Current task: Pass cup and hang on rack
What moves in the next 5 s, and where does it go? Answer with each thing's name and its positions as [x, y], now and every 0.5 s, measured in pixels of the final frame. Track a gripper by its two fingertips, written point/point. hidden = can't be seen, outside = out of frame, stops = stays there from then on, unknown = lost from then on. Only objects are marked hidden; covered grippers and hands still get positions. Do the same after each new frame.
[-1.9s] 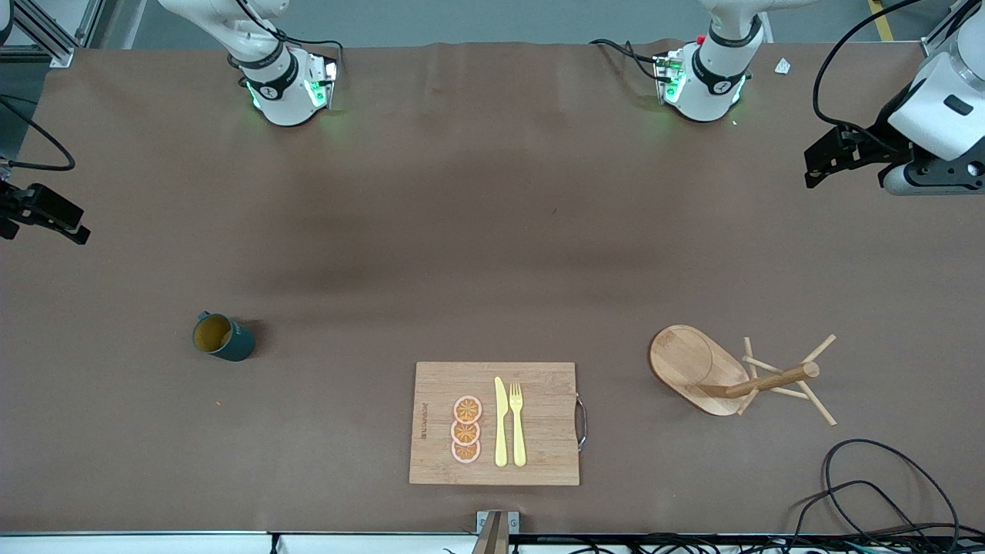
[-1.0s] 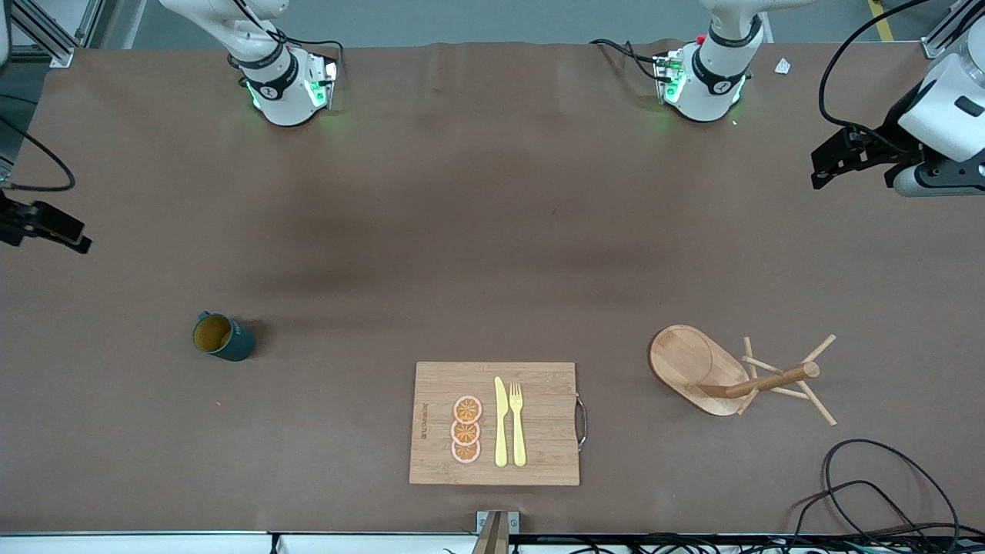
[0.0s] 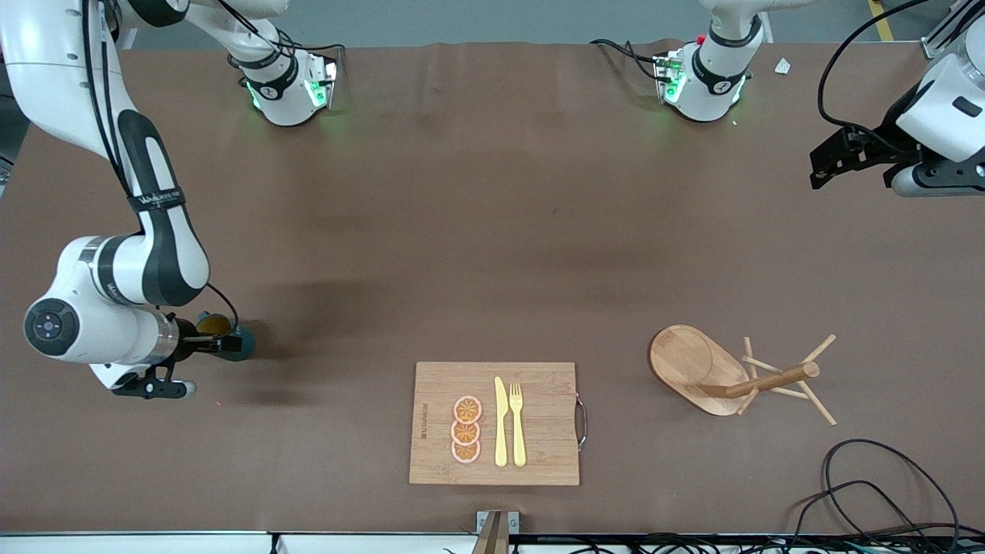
dark teal mug: [225, 337] [228, 339] [250, 335] [347, 320] [445, 305] [520, 294] stops
robot's left gripper: [816, 184]/[883, 182] [829, 185]/[896, 182] [832, 185]/[898, 181] [832, 185]/[898, 181] [833, 185]/[900, 181] [830, 189]/[896, 185] [830, 191]/[896, 187] [788, 194]/[852, 192] [639, 234]/[695, 229] [543, 266]/[591, 252] [490, 270]/[530, 252]
robot's right gripper: [193, 342]/[236, 344] [218, 335]/[252, 336] [234, 340]/[238, 340] [290, 358]/[293, 358] [486, 297]/[489, 297] [532, 282]/[539, 282] [502, 294]/[535, 297] [355, 355]/[408, 359] [198, 367]/[249, 382] [64, 322]/[121, 334] [18, 257]/[80, 264]

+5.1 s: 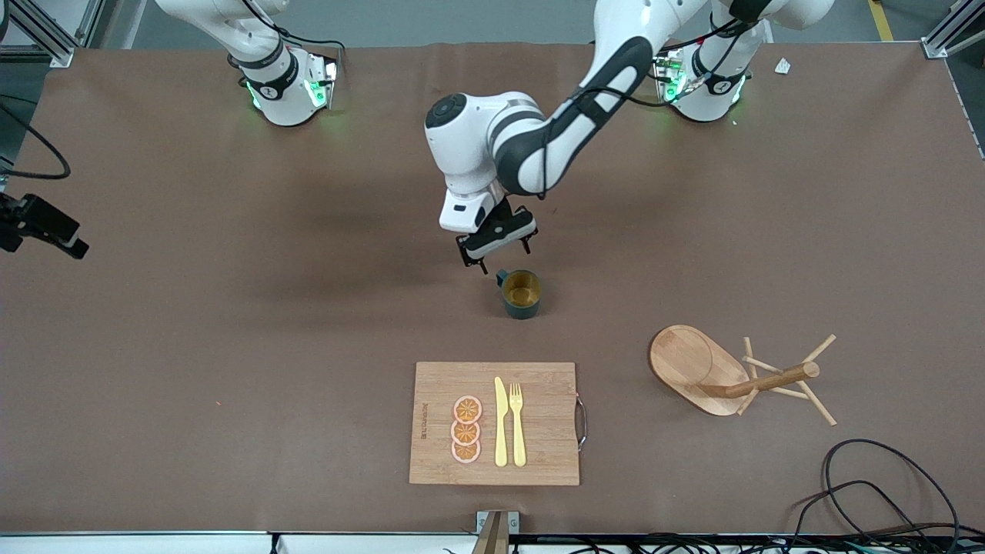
dark teal mug: [520, 294] [520, 294] [520, 294] [521, 295] [523, 301] [528, 316] [563, 325] [610, 333] [630, 338] [689, 334] [719, 334]
robot's left gripper: [486, 270]/[525, 252] [482, 274]/[515, 255] [488, 285]/[518, 266] [493, 288]/[516, 273] [505, 287]/[515, 280] [508, 303]/[515, 297] [540, 309]/[547, 302] [598, 319]/[604, 310] [631, 328]/[634, 317] [706, 326]/[707, 315] [745, 328]/[745, 318]
robot's right gripper: [19, 247]/[82, 254] [32, 210]/[95, 214] [27, 203]/[93, 205] [19, 201]/[86, 203] [16, 192]/[85, 195] [14, 190]/[82, 192] [10, 190]/[80, 192] stops

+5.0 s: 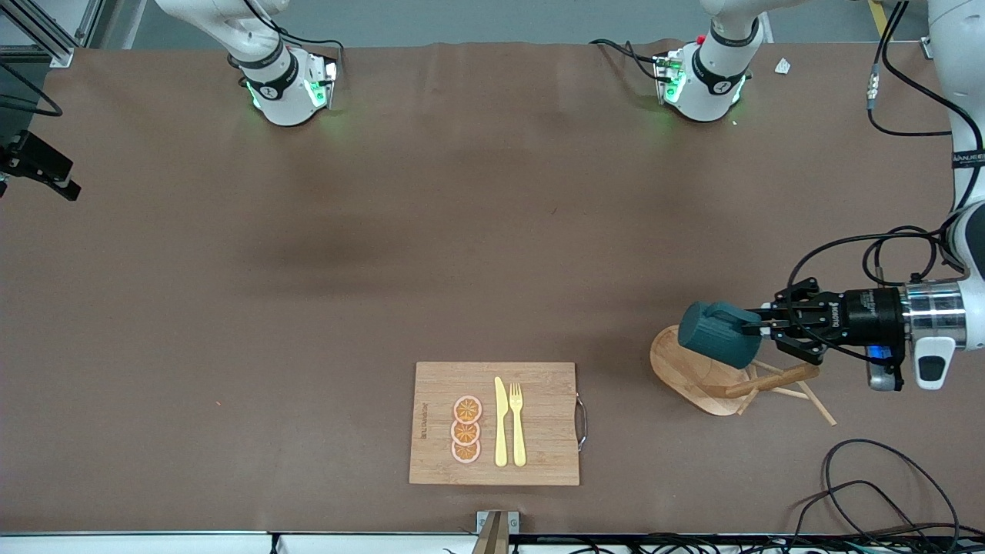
dark teal mug: [719, 334] [725, 338] [731, 343] [741, 347] [749, 352] [752, 356] [747, 365] stops
robot's left gripper: [742, 328]/[743, 317] [749, 332]/[749, 322] [756, 340]/[755, 329] [767, 343]/[766, 332] [776, 348]/[774, 337] [779, 353]/[777, 342] [784, 359]/[781, 342] [799, 368]/[792, 319] [730, 321]/[756, 284] [745, 273]/[805, 257] [814, 202]/[888, 200]

